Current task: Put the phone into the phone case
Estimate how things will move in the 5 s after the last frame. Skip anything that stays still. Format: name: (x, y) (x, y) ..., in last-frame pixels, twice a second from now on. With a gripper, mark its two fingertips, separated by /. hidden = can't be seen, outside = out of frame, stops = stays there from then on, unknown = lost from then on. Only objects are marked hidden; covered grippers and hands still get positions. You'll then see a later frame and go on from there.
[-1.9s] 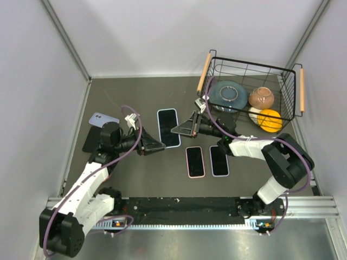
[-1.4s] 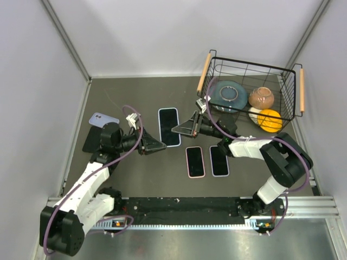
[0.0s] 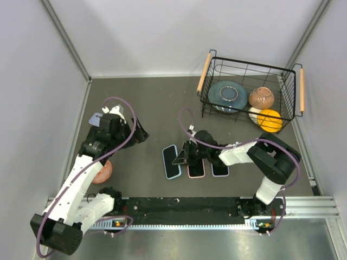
lavender phone case: (104, 121) hidden hidden hidden (105, 122) (110, 120) (123, 124) (134, 135) (138, 139) stops
robot's left gripper: (131, 141)/(148, 135) (131, 144)/(147, 137) (124, 143)/(140, 135) (109, 133)/(120, 121) (106, 134)/(112, 125) (111, 129)/(111, 128) (126, 135)/(126, 135) (134, 147)/(134, 147) (119, 142)/(135, 134) (82, 127)/(82, 127) (81, 139)/(81, 139)
robot's right gripper: (174, 163)/(174, 163) (171, 164)/(171, 164) (174, 164)/(178, 165) (179, 155)/(192, 155) (183, 152)/(196, 150) (183, 149)/(196, 148) (182, 148)/(195, 147) (183, 152)/(196, 150) (183, 153)/(196, 151) (184, 154)/(196, 150) (185, 152)/(198, 148)

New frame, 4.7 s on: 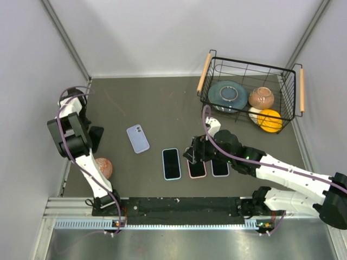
black phone: (93, 140) (94, 140) (103, 138) (116, 133) (119, 131) (119, 131) (119, 131) (121, 130) (138, 121) (165, 132) (174, 140)
robot's left gripper: (82, 136)/(82, 136) (82, 140)/(82, 140) (93, 144)/(93, 144) (99, 143)/(110, 135) (108, 131)/(120, 121) (112, 133)/(124, 123) (113, 136)/(124, 127) (113, 134)/(124, 127) (123, 119)/(136, 115) (164, 129)/(176, 133) (170, 135)/(181, 143)
robot's right gripper: (184, 154)/(197, 149) (186, 150)/(199, 146) (186, 150)/(198, 147) (188, 149)/(200, 146) (187, 150)/(200, 147) (188, 151)/(200, 148) (188, 151)/(200, 148) (188, 150)/(201, 147) (190, 125)/(203, 124) (186, 115)/(193, 117) (183, 124)/(188, 126)

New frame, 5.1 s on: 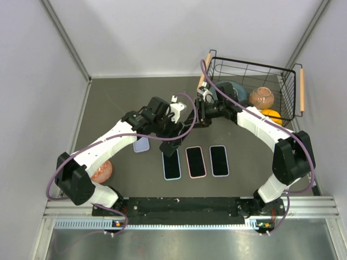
lavender phone case: (140, 138) (140, 138) (140, 138) (140, 138) (140, 138) (140, 138) (148, 134) (155, 131) (155, 135) stops
black phone: (174, 140) (174, 140) (176, 138) (180, 134) (183, 134) (186, 135) (184, 132) (181, 129) (170, 130) (163, 128) (160, 129)
robot's left gripper: (170, 135)/(181, 143) (169, 135)/(179, 143) (162, 128)/(176, 137) (130, 120)/(138, 119) (134, 119)/(142, 121) (134, 124)/(141, 127) (136, 124)/(136, 124) (141, 131)/(141, 131) (133, 132)/(138, 130) (135, 134)/(135, 134) (138, 141)/(138, 141)
robot's right gripper: (183, 126)/(187, 127) (184, 127)/(184, 127) (189, 129)/(189, 129) (193, 123)/(193, 123) (195, 124)/(195, 124) (198, 125)/(198, 125) (199, 123)/(199, 123) (191, 123)/(191, 123) (179, 122)/(179, 122) (172, 121)/(172, 121) (171, 124)/(171, 124)

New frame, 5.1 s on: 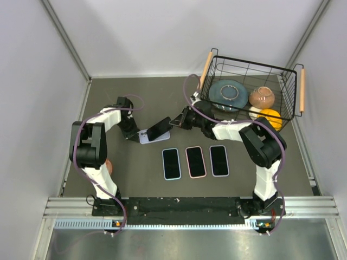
lavender phone case: (155, 135) (151, 132) (147, 131) (146, 133) (147, 134) (147, 134) (148, 134) (148, 134) (149, 132) stops
black phone: (159, 129) (154, 130) (150, 131) (149, 133) (150, 134) (150, 134) (150, 134) (150, 134) (151, 133) stops
robot's left gripper: (139, 141)/(139, 141) (139, 141)/(139, 141) (127, 135)/(127, 135) (131, 134)/(131, 134) (126, 134)/(126, 134) (129, 142)/(130, 142) (132, 143)/(134, 142) (132, 143)/(135, 141) (134, 142)/(137, 139) (135, 140)/(135, 140) (135, 134)/(135, 134)
robot's right gripper: (170, 123)/(170, 123) (165, 124)/(165, 124) (162, 129)/(162, 129) (161, 133)/(161, 133) (162, 131)/(162, 131) (160, 128)/(160, 128) (161, 129)/(161, 129) (161, 129)/(161, 129) (162, 129)/(162, 129) (166, 129)/(166, 129) (167, 131)/(167, 131)

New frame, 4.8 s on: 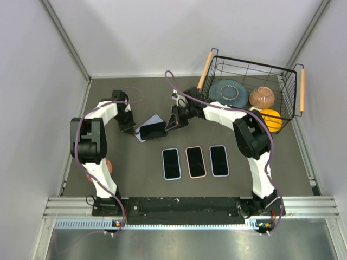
lavender phone case: (149, 128) (150, 133) (151, 137) (152, 140) (151, 140) (152, 139) stops
black phone: (153, 131) (154, 134) (155, 137) stops
robot's left gripper: (135, 134)/(135, 134) (135, 139)/(135, 139) (136, 139)/(138, 139) (133, 135)/(133, 135) (134, 145)/(134, 145) (136, 144)/(136, 144) (137, 142)/(137, 142) (134, 137)/(135, 136) (138, 139)/(138, 139) (145, 150)/(145, 150) (142, 144)/(142, 144)
robot's right gripper: (166, 130)/(166, 130) (167, 132)/(167, 132) (169, 136)/(169, 136) (168, 135)/(168, 135) (168, 136)/(168, 136) (167, 134)/(167, 134) (166, 136)/(166, 136) (164, 134)/(169, 134) (158, 127)/(168, 125) (155, 129)/(164, 127) (158, 136)/(166, 135)

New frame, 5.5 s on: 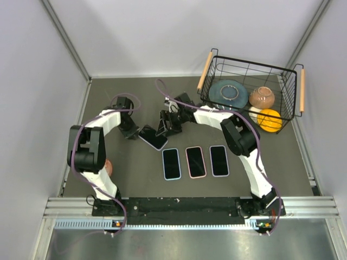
lavender phone case: (153, 138) (153, 138) (152, 138) (152, 138) (151, 138) (150, 139) (152, 136) (153, 133) (155, 131) (157, 130) (158, 129)
black phone: (153, 137) (153, 138) (152, 138) (152, 138) (151, 138) (150, 139) (152, 136) (153, 133) (155, 131) (157, 130) (158, 129)
robot's left gripper: (135, 138)/(137, 137) (139, 144)/(145, 139) (145, 142)/(147, 140) (144, 143)/(146, 140) (142, 145)/(145, 142) (141, 146)/(145, 143) (136, 143)/(144, 137) (137, 129)/(144, 121) (149, 127)/(149, 125) (152, 126)/(152, 125) (152, 123)/(152, 123)
robot's right gripper: (157, 136)/(165, 136) (152, 137)/(161, 137) (151, 136)/(160, 138) (150, 136)/(156, 139) (151, 138)/(154, 139) (154, 140)/(154, 140) (155, 139)/(155, 139) (155, 125)/(155, 125) (159, 131)/(159, 131) (163, 135)/(163, 138) (165, 136)/(165, 136)

